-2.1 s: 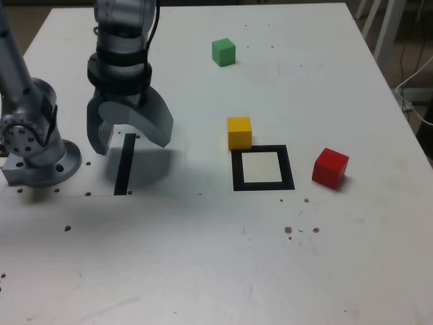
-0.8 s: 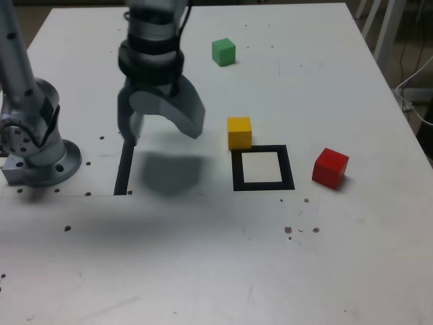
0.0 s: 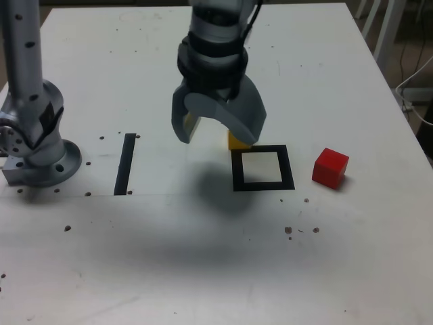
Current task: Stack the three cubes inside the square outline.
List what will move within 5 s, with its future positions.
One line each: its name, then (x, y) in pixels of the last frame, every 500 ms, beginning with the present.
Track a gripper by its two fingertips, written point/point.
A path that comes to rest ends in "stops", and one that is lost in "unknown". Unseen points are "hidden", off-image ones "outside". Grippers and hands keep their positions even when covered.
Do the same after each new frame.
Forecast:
red cube: (330, 168) (330, 168) (330, 168) (330, 168) (330, 168) (328, 167) (319, 163) (311, 157) (296, 152) (278, 152) (268, 153)
gripper: (252, 153)/(194, 133) (286, 168)/(229, 140) (316, 182)/(261, 147) (338, 191)/(284, 154) (351, 190)/(301, 156) (327, 180)/(305, 165) (319, 177)/(304, 166) (315, 176)/(299, 166) (301, 167)/(283, 160) (278, 168)/(260, 162) (269, 167)/(251, 163)

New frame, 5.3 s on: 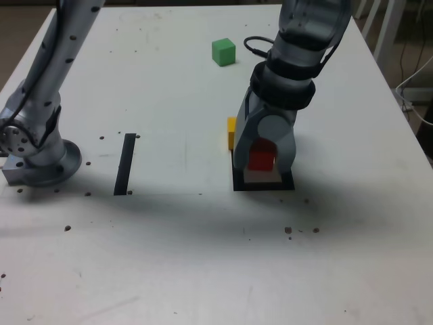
yellow cube: (239, 133) (239, 133) (239, 133) (239, 133) (239, 133) (239, 133) (238, 132) (237, 127) (236, 119) (245, 118) (252, 126)
gripper: (265, 169)/(247, 164) (291, 179)/(243, 167) (297, 176)/(241, 164) (282, 149)/(226, 140) (265, 137)/(212, 127) (264, 142)/(218, 132) (238, 139)/(219, 134) (235, 137)/(219, 133) (237, 126)/(220, 122) (251, 122)/(233, 118) (259, 131)/(240, 126)

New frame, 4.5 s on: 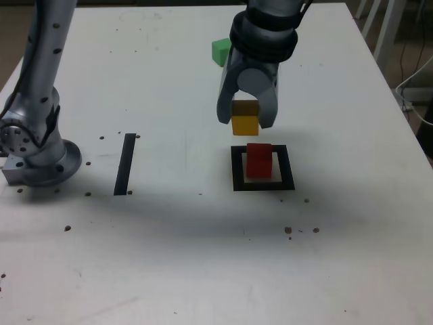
yellow cube: (245, 118) (252, 126) (257, 135) (257, 142) stops
gripper: (251, 122)/(233, 118) (259, 131)/(240, 126) (264, 141)/(246, 135) (291, 155)/(242, 139) (294, 155)/(237, 137) (282, 123)/(225, 108) (262, 89)/(208, 77) (251, 71)/(201, 62) (246, 62)/(201, 55) (248, 56)/(206, 52) (250, 54)/(209, 52)

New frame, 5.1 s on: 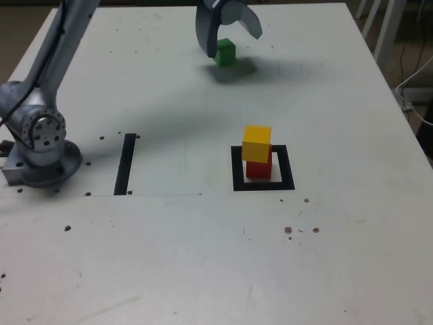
green cube: (224, 52) (224, 52) (223, 53) (222, 54) (221, 53) (225, 48) (228, 44) (229, 53) (231, 66) (241, 89) (245, 104)
gripper: (251, 54)/(211, 53) (250, 56)/(212, 55) (238, 67)/(211, 66) (224, 66)/(210, 65) (224, 67)/(211, 67) (226, 63)/(212, 62) (232, 60)/(217, 57) (237, 69)/(220, 66) (238, 86)/(220, 82) (248, 109)/(228, 104) (252, 125)/(231, 119)

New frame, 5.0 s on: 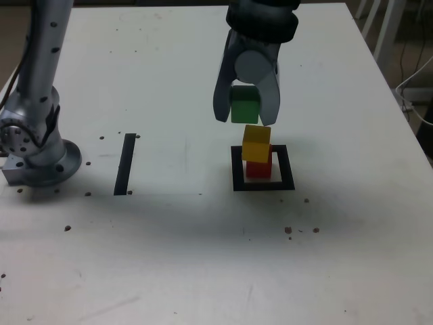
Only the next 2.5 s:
green cube: (245, 104) (252, 114) (255, 118) (258, 121) stops
gripper: (252, 125)/(231, 119) (259, 134)/(238, 128) (283, 144)/(241, 132) (297, 147)/(237, 129) (283, 115)/(219, 102) (220, 117)/(159, 103)

